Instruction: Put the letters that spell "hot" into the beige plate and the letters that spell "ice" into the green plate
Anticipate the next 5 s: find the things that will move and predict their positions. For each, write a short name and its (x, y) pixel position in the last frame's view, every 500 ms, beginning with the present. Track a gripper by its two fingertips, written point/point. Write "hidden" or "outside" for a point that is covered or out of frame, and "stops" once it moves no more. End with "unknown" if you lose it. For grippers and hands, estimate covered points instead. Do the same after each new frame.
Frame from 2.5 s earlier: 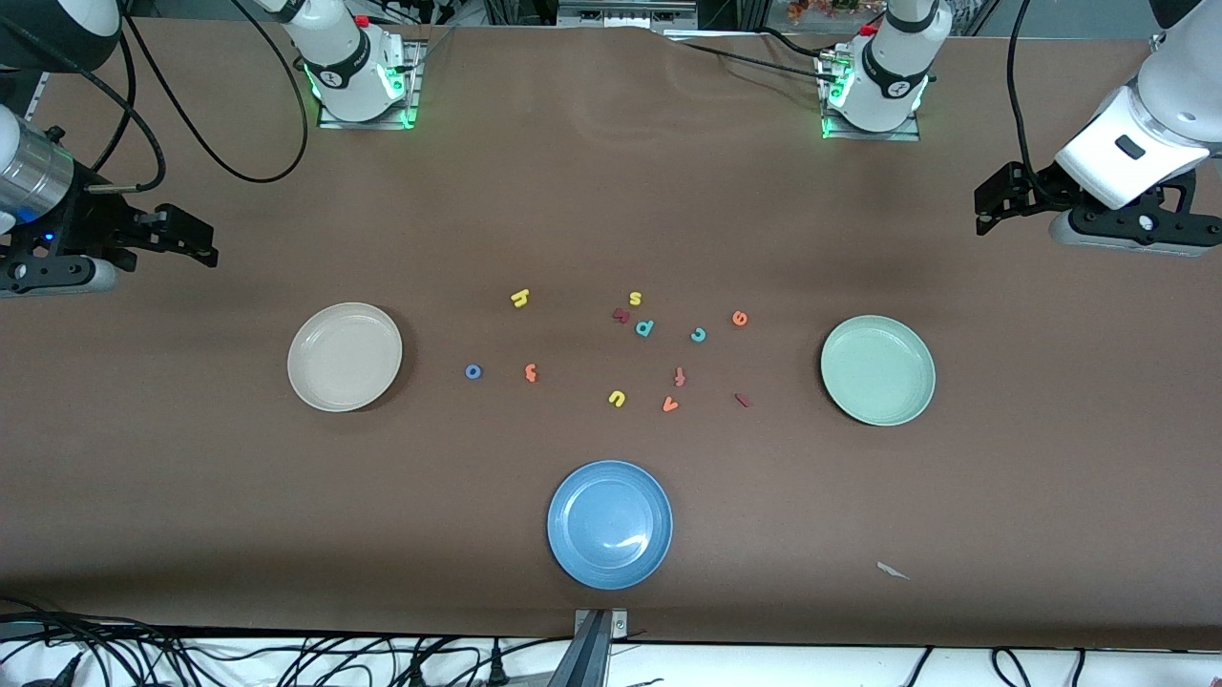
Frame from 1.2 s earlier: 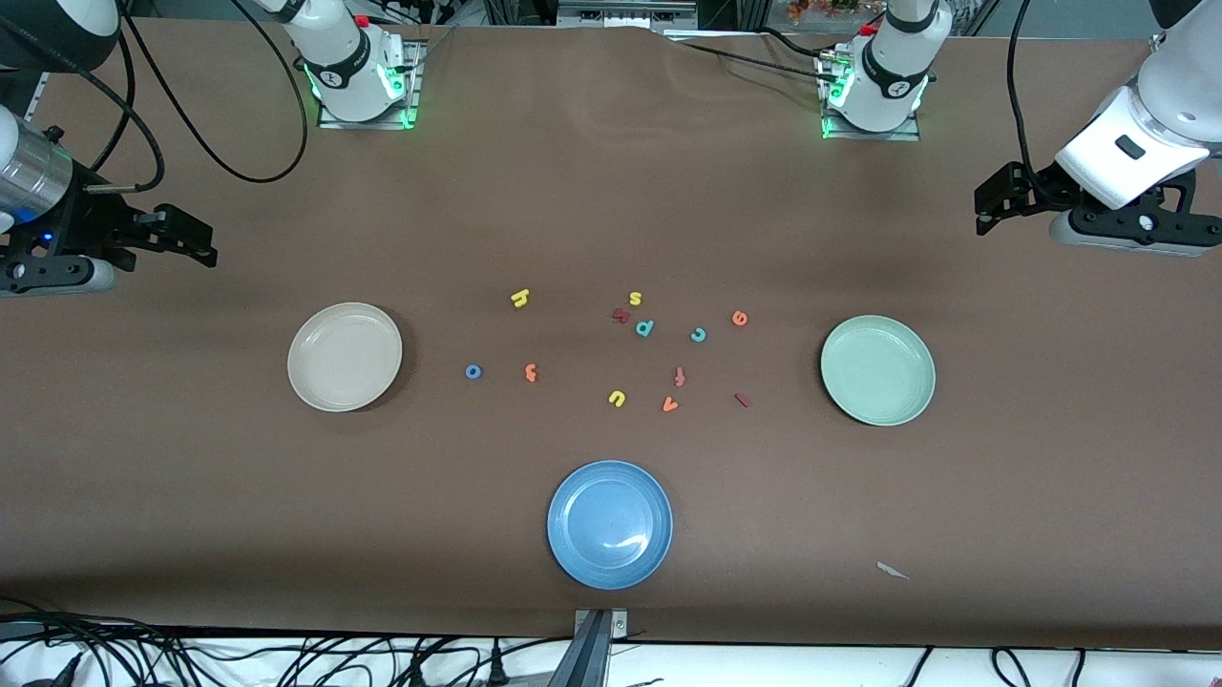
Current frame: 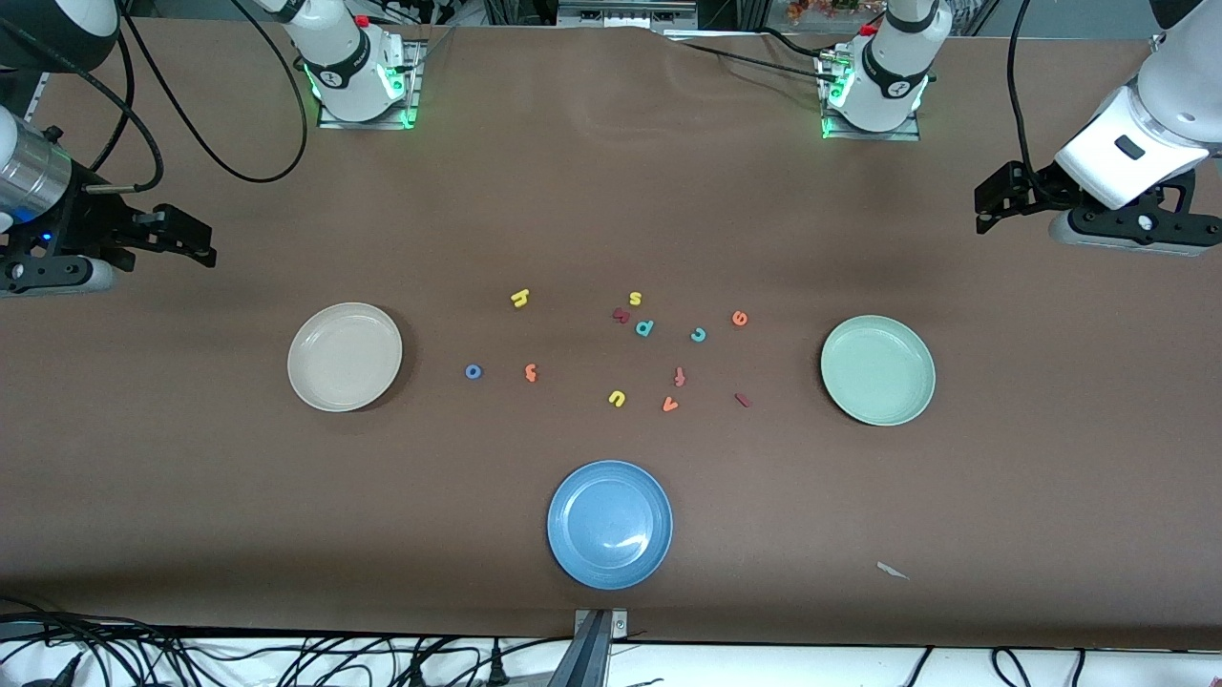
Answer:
robot's left gripper: (981, 226)/(1059, 234) (983, 226)/(1061, 234) (982, 226)/(1061, 234) (982, 226)/(1061, 234) (982, 226)/(1061, 234) (981, 224)/(1058, 232) (893, 250)/(962, 267) (808, 312)/(867, 333) (749, 344)/(804, 353) (731, 382)/(776, 383) (722, 396)/(754, 386)
robot's right gripper: (137, 265)/(211, 261) (136, 265)/(210, 261) (136, 265)/(210, 261) (136, 264)/(210, 261) (140, 263)/(214, 262) (143, 263)/(217, 262) (156, 267)/(228, 265) (157, 269)/(229, 267) (216, 275)/(286, 278) (290, 298)/(355, 303) (349, 327)/(410, 330)

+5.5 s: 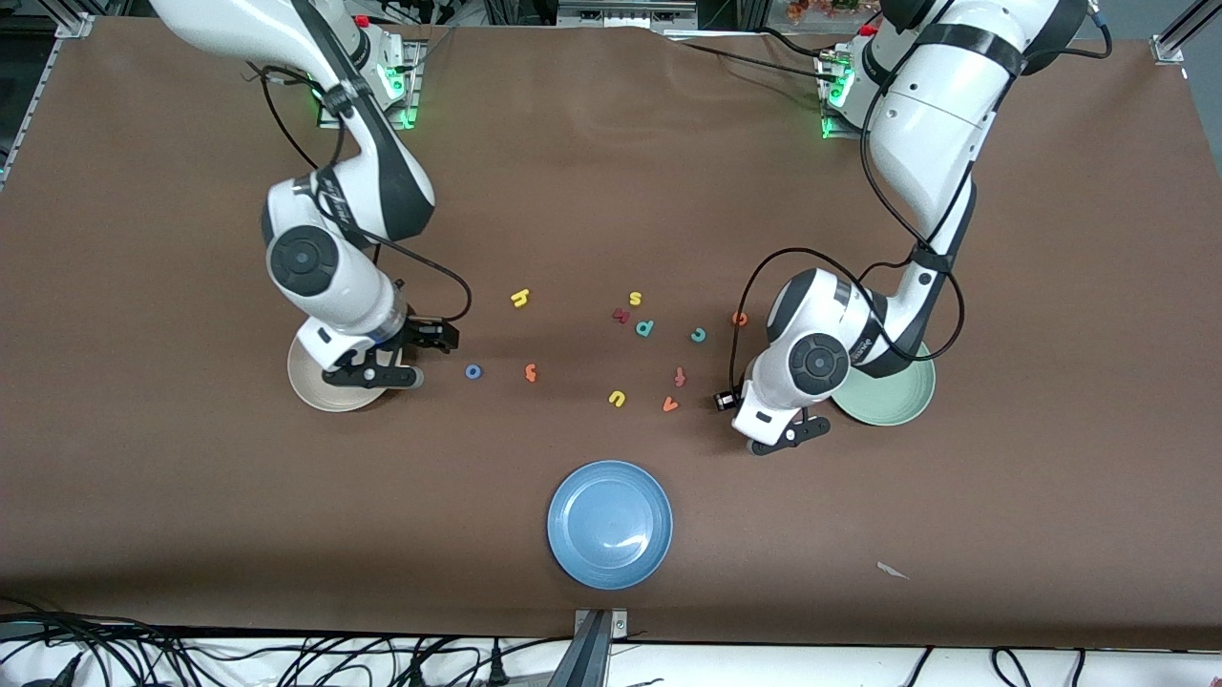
robot's left gripper: (725, 400)/(755, 390) (734, 407)/(744, 403) (738, 407)/(743, 405) (737, 409)/(742, 407) (748, 413)/(753, 411) (784, 416)/(789, 415) (801, 391)/(807, 391) (828, 373)/(833, 374) (842, 369)/(847, 370) (846, 368)/(852, 369) (832, 367)/(863, 374)
robot's right gripper: (392, 347)/(446, 349) (433, 361)/(484, 366) (439, 367)/(487, 372) (446, 370)/(489, 375) (458, 371)/(490, 374) (462, 373)/(485, 376) (466, 375)/(481, 376) (461, 378)/(476, 379) (397, 378)/(414, 378) (344, 375)/(360, 373) (345, 374)/(389, 371)

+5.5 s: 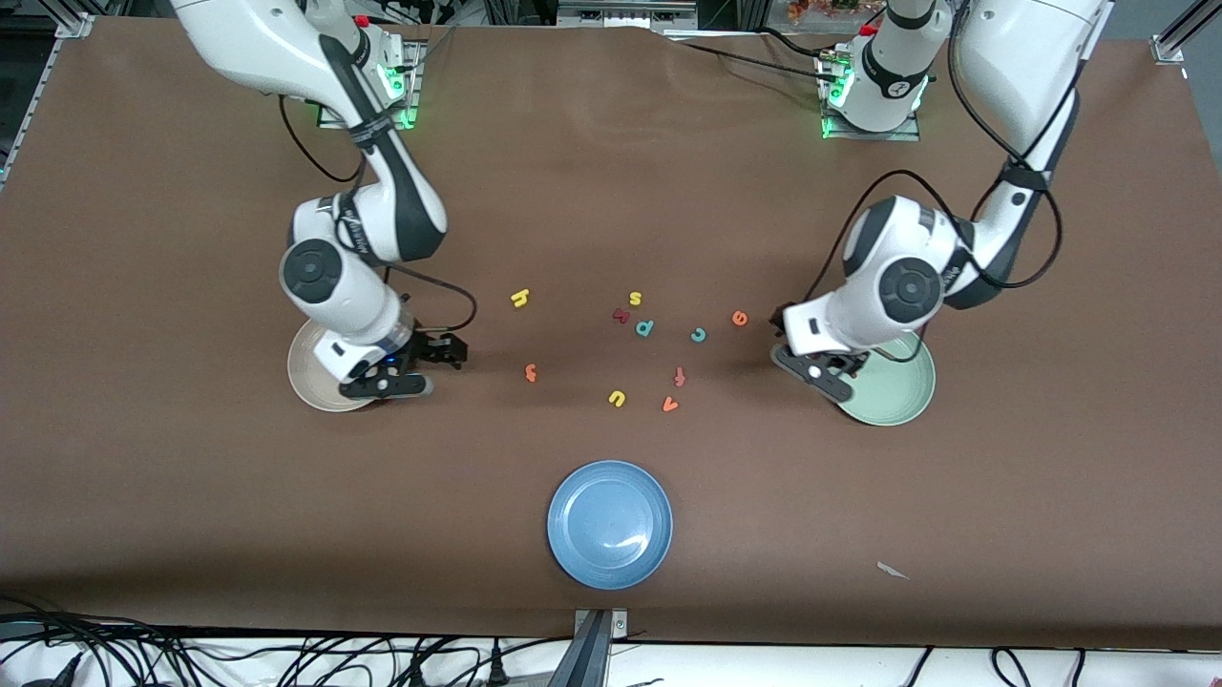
orange letter t: (531, 372) (531, 372) (531, 372) hidden hidden (531, 372) hidden hidden hidden hidden (378, 349)
orange letter e: (739, 319) hidden hidden hidden hidden hidden hidden hidden hidden hidden (878, 363)
robot's left gripper: (780, 331)/(824, 360) (740, 302)/(778, 335) (732, 303)/(769, 333) (728, 312)/(757, 335) (736, 320)/(748, 330) (747, 325)/(760, 335) (805, 349)/(818, 358) (851, 357)/(864, 366) (877, 358)/(891, 368) (842, 343)/(875, 370) (762, 304)/(799, 342)
robot's right gripper: (405, 368)/(456, 365) (474, 367)/(524, 367) (500, 376)/(548, 377) (518, 380)/(551, 380) (524, 379)/(542, 379) (526, 377)/(540, 377) (525, 375)/(535, 375) (465, 373)/(476, 373) (384, 355)/(394, 354) (358, 347)/(372, 345) (371, 338)/(416, 344)

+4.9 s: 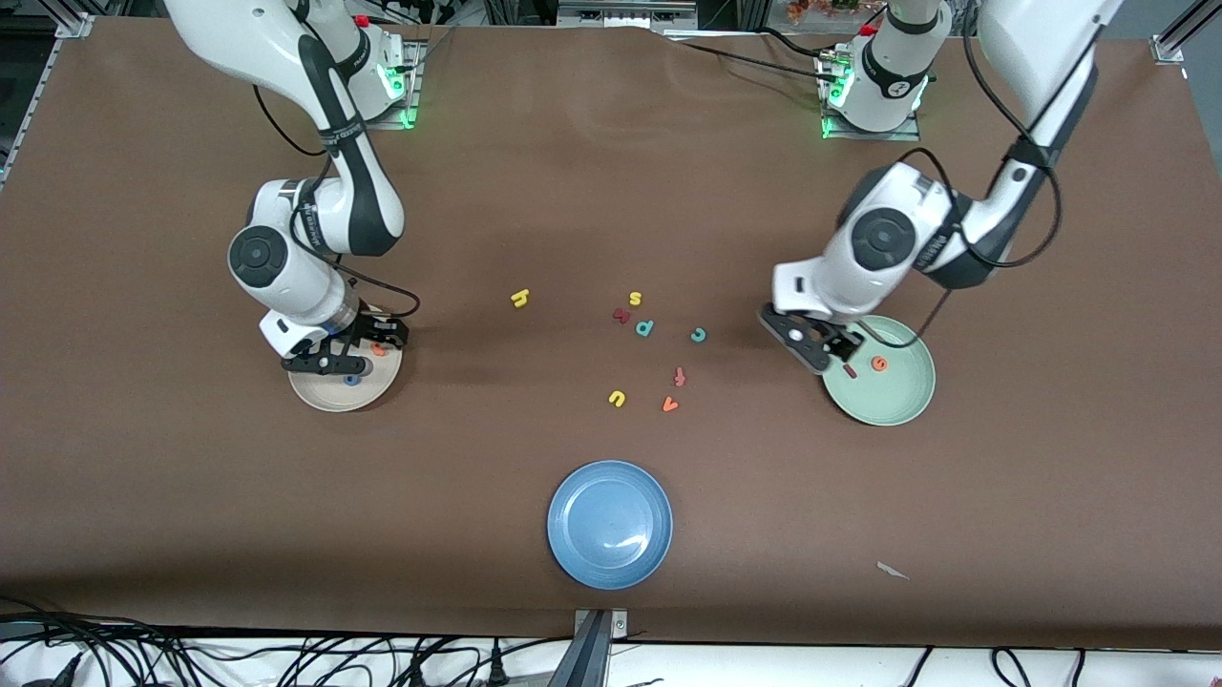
yellow letter h: (519, 298) (519, 298) hidden hidden (519, 298) (519, 298) (519, 298) (515, 302) (508, 308) (482, 316) (397, 329)
robot's left gripper: (785, 313)/(824, 349) (714, 299)/(747, 337) (689, 300)/(718, 336) (692, 314)/(718, 348) (692, 320)/(712, 349) (697, 334)/(704, 343) (704, 340)/(711, 351) (741, 351)/(749, 361) (846, 379)/(855, 390) (879, 369)/(887, 379) (878, 390)/(886, 400)
robot's right gripper: (360, 343)/(399, 345) (431, 313)/(473, 334) (482, 291)/(517, 321) (489, 285)/(520, 315) (495, 279)/(526, 309) (501, 281)/(529, 307) (509, 290)/(526, 305) (515, 294)/(526, 304) (521, 298)/(530, 306) (484, 313)/(495, 319) (395, 323)/(409, 327)

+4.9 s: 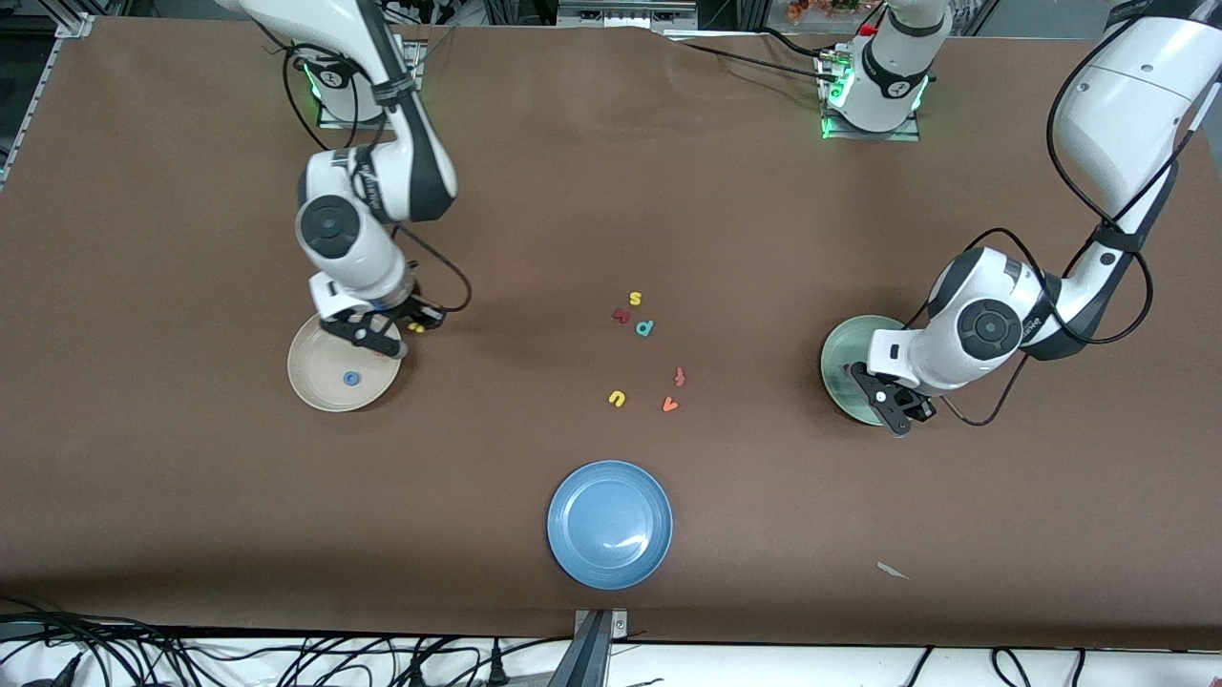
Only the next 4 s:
yellow letter h: (414, 326) (342, 336) (327, 343) hidden hidden (327, 343) stops
robot's left gripper: (879, 388)/(887, 399) (872, 384)/(894, 412) (868, 350)/(904, 396) (868, 319)/(915, 364) (868, 286)/(924, 330) (900, 272)/(967, 306) (955, 274)/(1030, 299) (983, 260)/(1058, 281) (996, 262)/(1069, 280)
robot's right gripper: (416, 319)/(429, 325) (336, 330)/(350, 333) (327, 332)/(368, 339) (356, 325)/(408, 334) (382, 313)/(437, 321) (340, 320)/(396, 328) (264, 312)/(325, 313) (185, 261)/(255, 263) (174, 256)/(245, 258)

